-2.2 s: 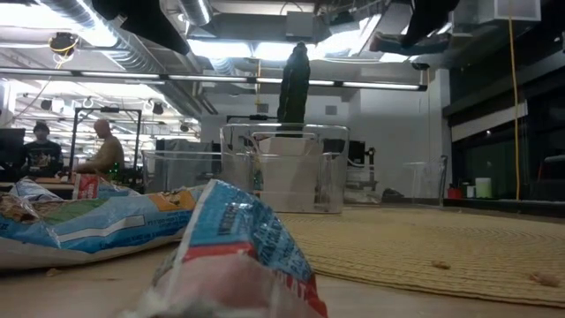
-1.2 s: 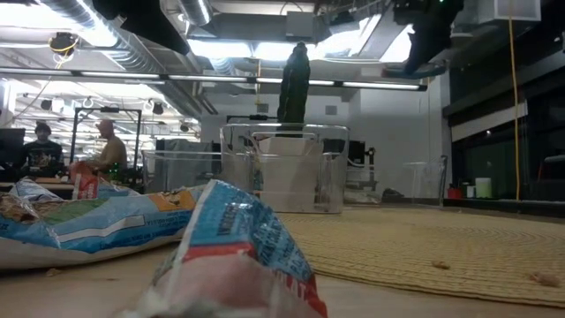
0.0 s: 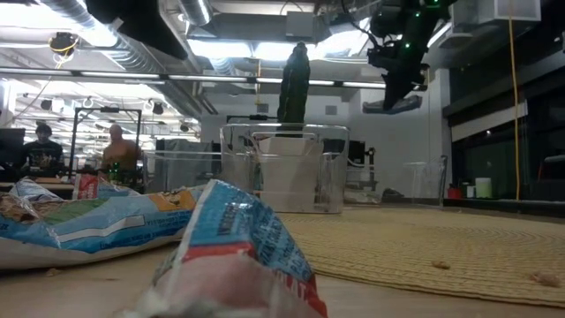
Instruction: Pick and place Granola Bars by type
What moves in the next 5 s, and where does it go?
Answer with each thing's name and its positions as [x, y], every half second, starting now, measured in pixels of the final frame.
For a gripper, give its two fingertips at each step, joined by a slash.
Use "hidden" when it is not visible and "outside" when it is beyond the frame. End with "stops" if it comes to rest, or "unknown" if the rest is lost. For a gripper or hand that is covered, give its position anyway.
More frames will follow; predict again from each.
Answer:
blue granola bar: [392, 106] [389, 119] [388, 147] [386, 157] [382, 161] [379, 175] [377, 182] [376, 189] [376, 192] [376, 193] [377, 197]
robot's right gripper: [386, 110]/[388, 110] [383, 123]/[385, 124] [382, 151]/[384, 151] [382, 162]/[384, 161] [374, 160]/[377, 160] [372, 181]/[375, 182] [369, 183]/[373, 183] [368, 189]/[372, 189] [370, 195]/[373, 195] stops

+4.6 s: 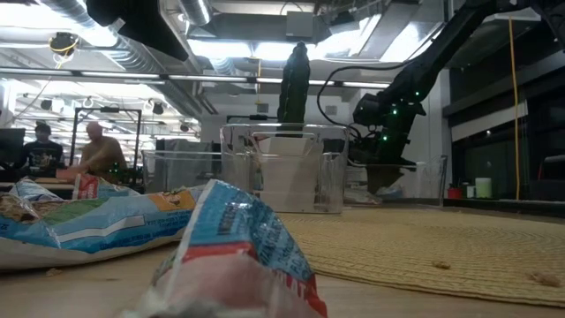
robot's left gripper: [185, 56]/[185, 59] [185, 56]/[185, 59] [185, 56]/[185, 59] [184, 56]/[185, 59] [184, 57]/[185, 59] [184, 58]/[184, 60] [183, 58]/[183, 60] [172, 70]/[168, 71] [164, 113]/[160, 117] [144, 158]/[134, 166] [111, 172]/[77, 173]
robot's right gripper: [369, 196]/[375, 196] [368, 196]/[377, 196] [374, 175]/[383, 176] [382, 133]/[389, 134] [388, 89]/[393, 93] [417, 49]/[413, 58] outside/[435, 3] outside outside outside outside

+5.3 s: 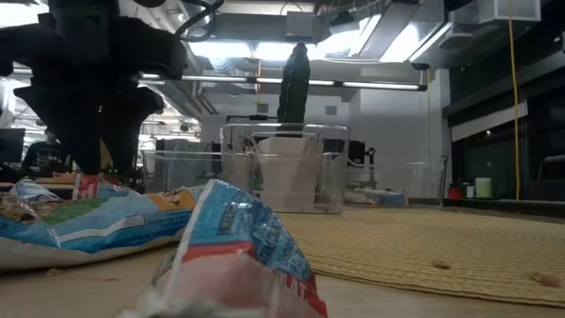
blue granola bar: [108, 192] [108, 192] [112, 194] [125, 197] [134, 193] [147, 163] [165, 129] [198, 59] [225, 4] hidden hidden
robot's left gripper: [122, 172]/[90, 174] [138, 168]/[105, 165] [142, 195]/[108, 198] [135, 206]/[107, 212] [122, 203]/[117, 204] [142, 165]/[141, 165] [161, 131]/[160, 131] [210, 45]/[209, 45] outside outside outside
robot's right gripper: outside outside outside outside outside outside outside/[401, 9] [413, 10]/[400, 22] [410, 11]/[397, 22] outside outside

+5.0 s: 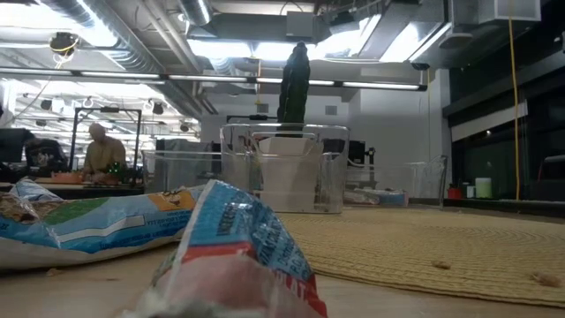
blue granola bar: hidden hidden hidden hidden hidden hidden hidden hidden [357, 4] [374, 23] [389, 48]
robot's left gripper: outside outside outside outside outside outside outside outside outside outside [237, 46]/[230, 43]
robot's right gripper: outside outside outside outside outside outside outside outside outside [354, 8]/[353, 10] [364, 28]/[363, 30]

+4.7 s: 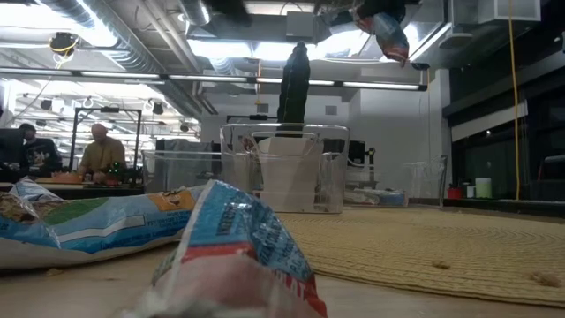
blue granola bar: [385, 36] [392, 56] [389, 74] [389, 78] [395, 100] [397, 128] [398, 146] [403, 167] [407, 181] [408, 190] [409, 191]
robot's left gripper: [248, 21]/[239, 20] [230, 55]/[225, 53] [228, 64]/[224, 65] [232, 60]/[229, 61] [237, 60]/[234, 61] [237, 62]/[235, 63] [240, 66]/[237, 69] [241, 72]/[239, 75] stops
robot's right gripper: [359, 16]/[358, 19] [365, 38]/[364, 40] [368, 62]/[369, 64] [368, 56]/[369, 57] [376, 92]/[377, 92] [378, 121]/[379, 121] [378, 138]/[379, 137] [381, 161]/[382, 161] [386, 185]/[386, 184] [384, 187]/[384, 186] [388, 187]/[389, 184]

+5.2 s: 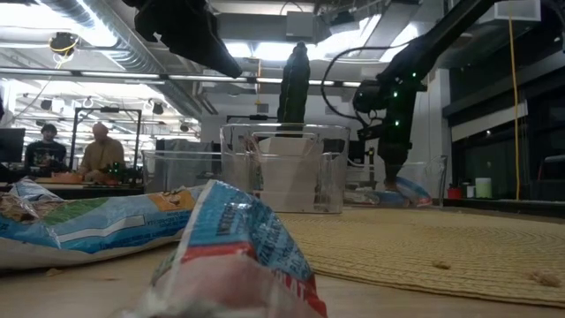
blue granola bar: [409, 191] [397, 195] stops
blue granola bar: [34, 195] [34, 195] [34, 195] [34, 195] [34, 195] [34, 195] [34, 195] [34, 195] [33, 186] [38, 162] [69, 87]
robot's left gripper: [239, 76]/[236, 77] [237, 74]/[233, 76] [205, 59]/[197, 56] [129, 55]/[107, 46] [81, 129]/[54, 128] [58, 148]/[9, 143] [66, 177]/outside [52, 209]/outside [16, 214]/[11, 215] [22, 166]/[20, 166] [57, 125]/[55, 125]
robot's right gripper: [389, 183]/[390, 180] [390, 134]/[392, 132] [390, 79]/[388, 81] [391, 10]/[379, 24] [389, 11]/[377, 23] [388, 11]/[376, 22] [386, 12]/[375, 23] [385, 12]/[374, 23] stops

